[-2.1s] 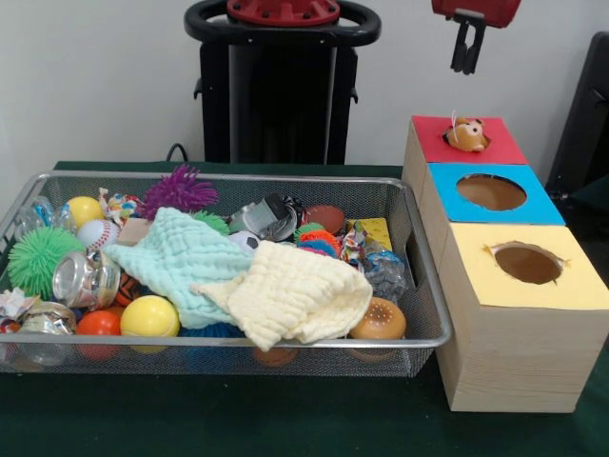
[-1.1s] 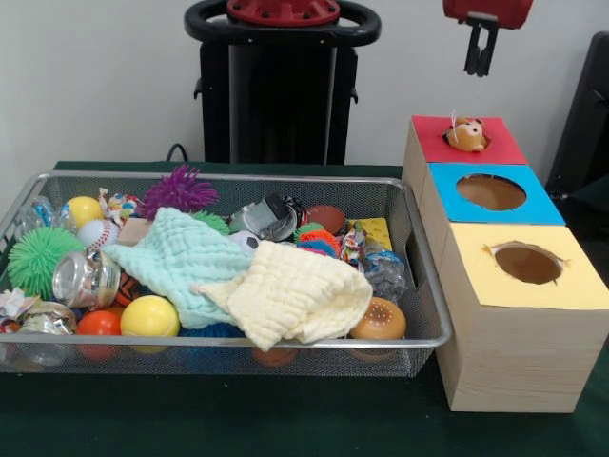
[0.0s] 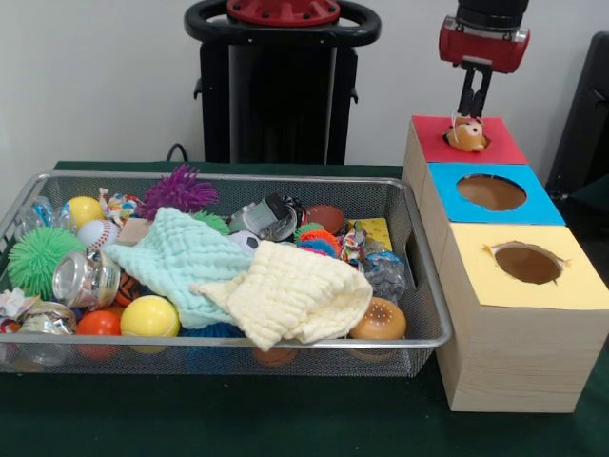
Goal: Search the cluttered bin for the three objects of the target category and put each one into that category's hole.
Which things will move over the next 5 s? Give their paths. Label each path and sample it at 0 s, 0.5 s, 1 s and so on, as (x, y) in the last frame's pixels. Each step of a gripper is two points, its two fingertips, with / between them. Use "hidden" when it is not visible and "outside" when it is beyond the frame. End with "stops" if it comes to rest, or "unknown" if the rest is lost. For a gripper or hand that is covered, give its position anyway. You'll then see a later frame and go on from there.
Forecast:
gripper: (463, 110)/(463, 110) (449, 120)/(449, 120) (438, 139)/(438, 139) (438, 140)/(438, 140) (439, 140)/(439, 140) (439, 140)/(439, 140) (440, 140)/(440, 140) (443, 140)/(443, 140) (444, 140)/(444, 140) (445, 140)/(445, 140) (452, 136)/(452, 136)

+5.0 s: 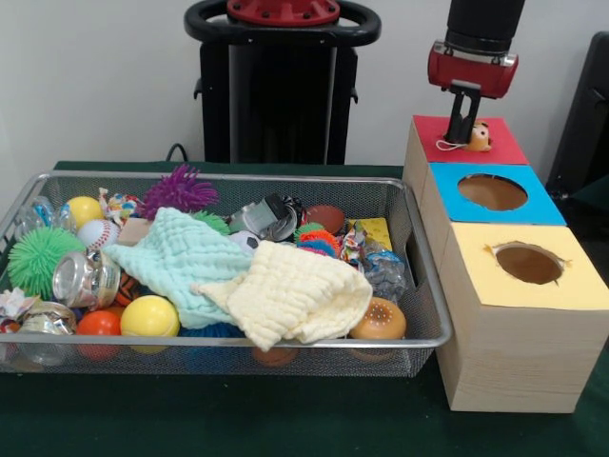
gripper: (452, 136)/(452, 136) (455, 138)/(455, 138) (455, 142)/(455, 142) (458, 138)/(458, 138) (459, 135)/(459, 135) (463, 130)/(463, 130) (454, 142)/(454, 142) (452, 152)/(452, 152) (459, 145)/(459, 145) (469, 128)/(469, 128) (477, 105)/(477, 105)

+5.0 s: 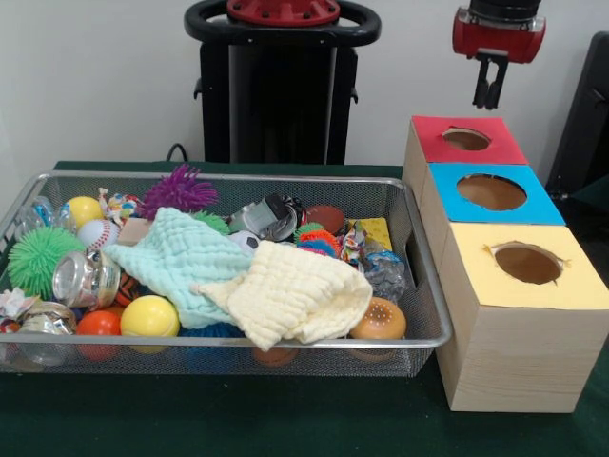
gripper: (478, 103)/(478, 103) (475, 80)/(475, 80) (457, 70)/(457, 70) (437, 59)/(437, 59) (415, 66)/(415, 66) (395, 89)/(388, 87) (402, 105)/(358, 95) (390, 121)/(345, 111) (366, 149)/(321, 139) (338, 160)/(293, 151) (305, 162)/(260, 153)

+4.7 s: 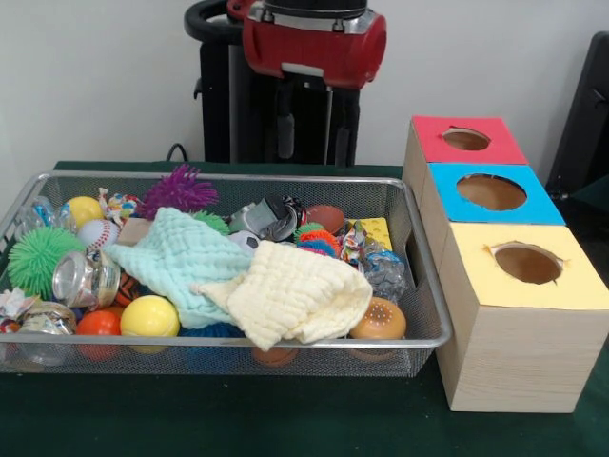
gripper: (328, 161)/(284, 152) (292, 164)/(248, 154) (253, 178)/(211, 167) (236, 201)/(196, 190) (234, 212)/(194, 203) (234, 224)/(194, 216) (225, 235)/(186, 228) (228, 244)/(190, 238) (214, 252)/(175, 247) (182, 259)/(144, 253) (155, 264)/(118, 258)

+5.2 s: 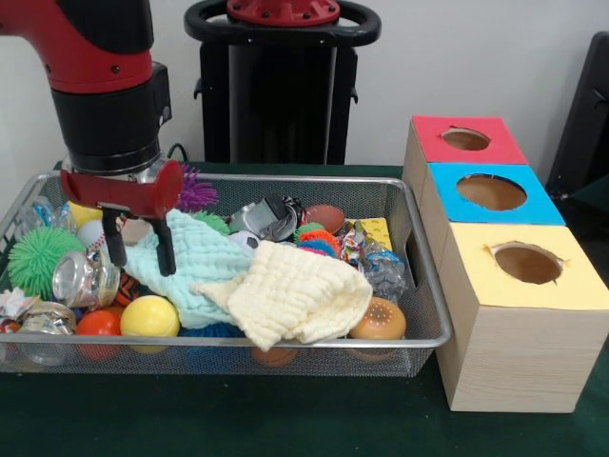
gripper: (155, 267)/(118, 261) (178, 289)/(142, 284) (182, 301)/(146, 297) (180, 301)/(144, 298) (168, 301)/(133, 297) (174, 303)/(140, 300) (175, 304)/(140, 302) (179, 303)/(145, 301) (180, 303)/(146, 301) (181, 297)/(181, 297) (219, 294)/(219, 294)

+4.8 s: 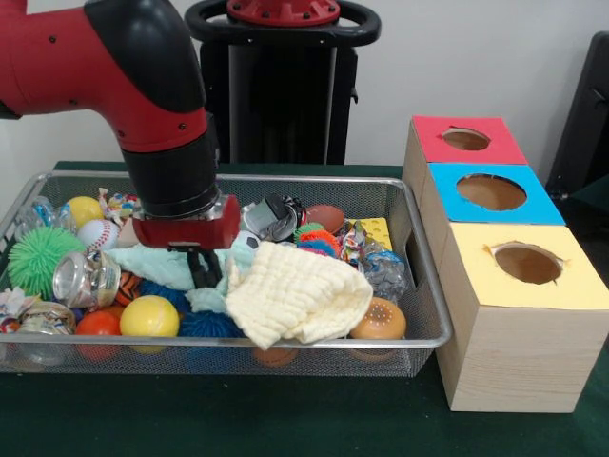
mint green cloth: (189, 261) (194, 251) (201, 241) (201, 246) stops
pale yellow cloth: (296, 294) (304, 288) (315, 283) (306, 286) stops
gripper: (212, 294)/(212, 294) (229, 285)/(229, 285) (250, 239)/(250, 239) (290, 207)/(290, 207) (309, 200)/(309, 200) (299, 201)/(299, 201) (278, 203)/(278, 203) (262, 204)/(262, 204) (257, 206)/(257, 206) (252, 207)/(252, 207) (242, 204)/(242, 204)

